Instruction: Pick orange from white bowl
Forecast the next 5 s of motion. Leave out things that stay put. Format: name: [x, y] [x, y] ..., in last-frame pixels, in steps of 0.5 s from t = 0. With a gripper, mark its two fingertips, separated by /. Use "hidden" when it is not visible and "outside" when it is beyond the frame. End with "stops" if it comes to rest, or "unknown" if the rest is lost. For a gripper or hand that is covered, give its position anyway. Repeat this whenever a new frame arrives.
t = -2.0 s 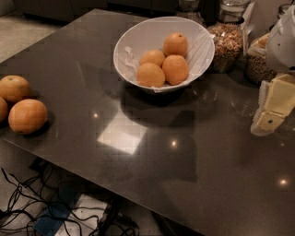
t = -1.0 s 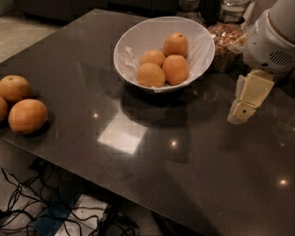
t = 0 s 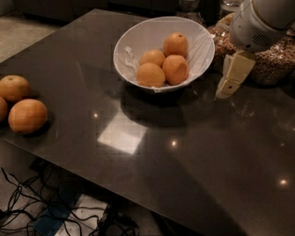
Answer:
robot gripper: [221, 96]/[211, 36] [215, 95]/[206, 37] [203, 91]/[197, 38] [192, 85]/[191, 39] [186, 80]/[190, 38] [185, 77]/[192, 37] [186, 77]/[195, 36] [185, 76]/[196, 34] [179, 77]/[191, 37] [171, 77]/[184, 42] [166, 73]/[177, 48]

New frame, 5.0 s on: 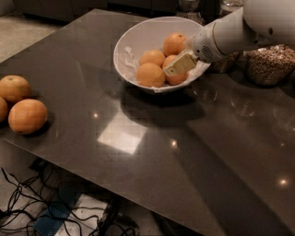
orange: [176, 70] [176, 70] [176, 70] [176, 70] [176, 70] [175, 70] [174, 70] [173, 70] [173, 70] [172, 67] [171, 60]
robot gripper: [166, 73]/[177, 48] [166, 76]/[177, 51] [168, 78]/[178, 53] [170, 82]/[180, 56] [170, 82]/[179, 57] [168, 81]/[177, 59] [166, 81]/[175, 60] [165, 81]/[173, 63] [165, 81]/[173, 62] [165, 78]/[172, 59] [165, 72]/[171, 53]

